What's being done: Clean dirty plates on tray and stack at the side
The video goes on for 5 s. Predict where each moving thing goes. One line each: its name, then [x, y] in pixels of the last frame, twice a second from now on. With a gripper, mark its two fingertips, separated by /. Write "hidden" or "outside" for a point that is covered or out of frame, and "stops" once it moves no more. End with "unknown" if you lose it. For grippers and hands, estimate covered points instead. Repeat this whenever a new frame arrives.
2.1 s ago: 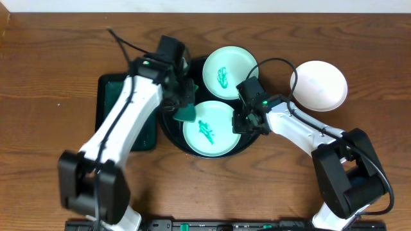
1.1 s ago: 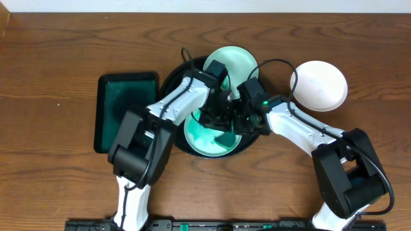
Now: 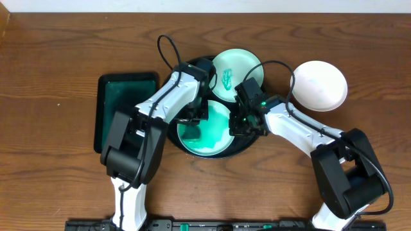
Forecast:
mint green plate: [206, 128] [208, 128] [209, 128] [209, 128] [208, 128] [208, 128] [209, 129] [215, 124] [225, 116] [234, 108] [242, 104]
mint green plate: [236, 75] [235, 74] [235, 74] [235, 74] [235, 75] [236, 75] [233, 74] [228, 73] stops
green sponge: [191, 130] [207, 130] [216, 130] [204, 127] [192, 124] [169, 111] [142, 109] [134, 117] stops
robot's left gripper: [191, 123]/[192, 123] [220, 122]/[221, 122] [219, 128]/[220, 128] [195, 130]/[196, 131] [188, 120]/[190, 120] [177, 99]/[178, 99] [125, 100]/[126, 100] [132, 111]/[133, 111] stops
robot's right gripper: [234, 131]/[234, 131] [236, 130]/[236, 130] [237, 130]/[237, 130] [236, 131]/[236, 131] [236, 131]/[236, 131] [236, 131]/[236, 131] [237, 130]/[237, 130] [243, 114]/[243, 114] [249, 105]/[249, 105] [256, 95]/[256, 95] [245, 93]/[245, 93]

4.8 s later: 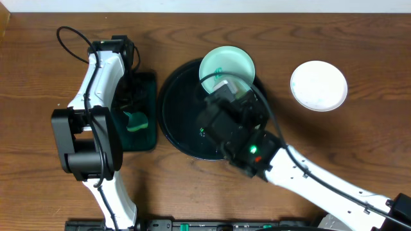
mint green plate: [243, 105] [241, 103] [247, 103] [239, 103] [236, 103] [230, 113] [250, 113] [277, 110] [299, 108] stops
robot's right gripper: [249, 93]/[249, 93] [247, 91]/[247, 91] [251, 90]/[251, 90] [240, 92]/[240, 92] [244, 90]/[244, 90] [244, 98]/[244, 98] [278, 86]/[278, 86] [354, 98]/[354, 98] [345, 105]/[355, 113] [329, 111]/[339, 118] [320, 99]/[329, 104]

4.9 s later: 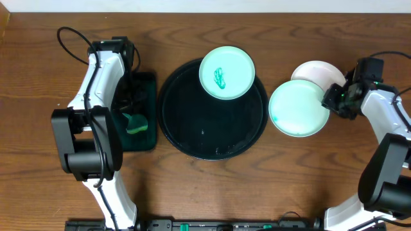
mint green plate: [299, 108] [301, 101] [303, 95] [305, 89] [318, 90] [323, 90] stops
robot's right gripper: [323, 101]/[331, 106] [314, 100]/[321, 103] [318, 101]/[318, 101] [329, 106]/[329, 106] [340, 110]/[340, 110] [341, 105]/[349, 116] [341, 85]/[353, 96] [267, 82]/[284, 79] [252, 82]/[266, 78] [243, 75]/[258, 71] [242, 75]/[257, 72]

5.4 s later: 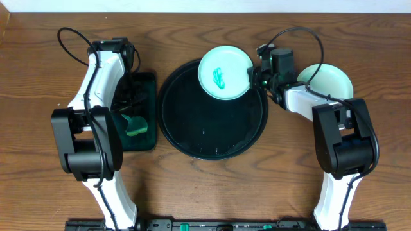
mint green plate: [226, 73] [223, 90] [217, 110] [208, 126] [211, 125] [218, 117] [221, 114] stops
green sponge: [136, 123] [136, 123] [135, 124] [135, 123] [137, 121] [139, 120] [161, 117] [201, 113] [214, 117] [225, 123] [218, 121]
robot's left gripper: [132, 116]/[134, 115] [132, 116]/[134, 115] [132, 115]/[134, 114] [133, 113]/[134, 112] [136, 116]/[138, 116] [140, 120]/[142, 119] [141, 99]/[142, 99] [210, 100]/[211, 100] [212, 110]/[213, 109] [235, 122]/[236, 122] [202, 110]/[203, 109]
robot's right gripper: [249, 70]/[251, 70] [251, 75]/[251, 75] [236, 107]/[236, 107] [229, 117]/[229, 117] [244, 107]/[244, 107] stops

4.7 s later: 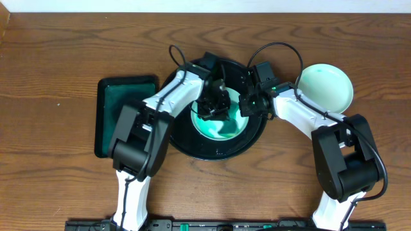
mint green plate: [220, 114] [218, 112] [217, 111] [218, 111] [218, 111] [217, 111] [217, 112] [217, 113] [221, 108] [228, 98] [229, 90]
green sponge: [228, 124] [209, 117] [216, 116] [227, 116] [203, 108] [206, 116] [216, 120] [190, 118] [156, 117] [136, 119] [131, 119]
robot's left gripper: [227, 118]/[228, 118] [191, 110]/[193, 110] [215, 106]/[216, 106] [233, 110]/[235, 110] [198, 102]/[199, 102] [198, 107]/[199, 107] [224, 115]/[225, 114] [193, 107]/[194, 107] [149, 111]/[150, 111] [130, 111]/[132, 111] [126, 112]/[128, 111]
robot's right gripper: [245, 107]/[245, 107] [243, 108]/[243, 108] [243, 108]/[243, 108] [244, 107]/[244, 107] [244, 108]/[244, 108] [243, 108]/[243, 108] [244, 109]/[244, 109] [243, 109]/[243, 109] [245, 94]/[245, 94] [250, 83]/[250, 83] [242, 75]/[242, 75]

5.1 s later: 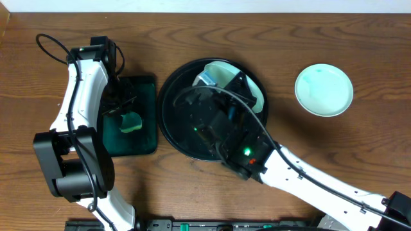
mint green plate: [229, 88] [234, 88] [238, 87] [235, 85] [235, 84] [235, 84] [231, 82] [225, 77] [240, 76] [305, 89] [323, 93]
robot's left gripper: [126, 112]/[128, 111] [126, 112]/[128, 111] [126, 112]/[128, 111] [127, 112]/[128, 111] [128, 110]/[129, 110] [121, 120]/[141, 111] stops
robot's right gripper: [242, 75]/[242, 75] [237, 76]/[237, 76] [244, 77]/[244, 77] [242, 77]/[242, 77] [243, 77]/[243, 77] [244, 76]/[244, 76] [241, 76]/[241, 76] [236, 75]/[236, 75] [268, 79]/[268, 79] [346, 97]/[346, 97] [365, 108]/[365, 108]

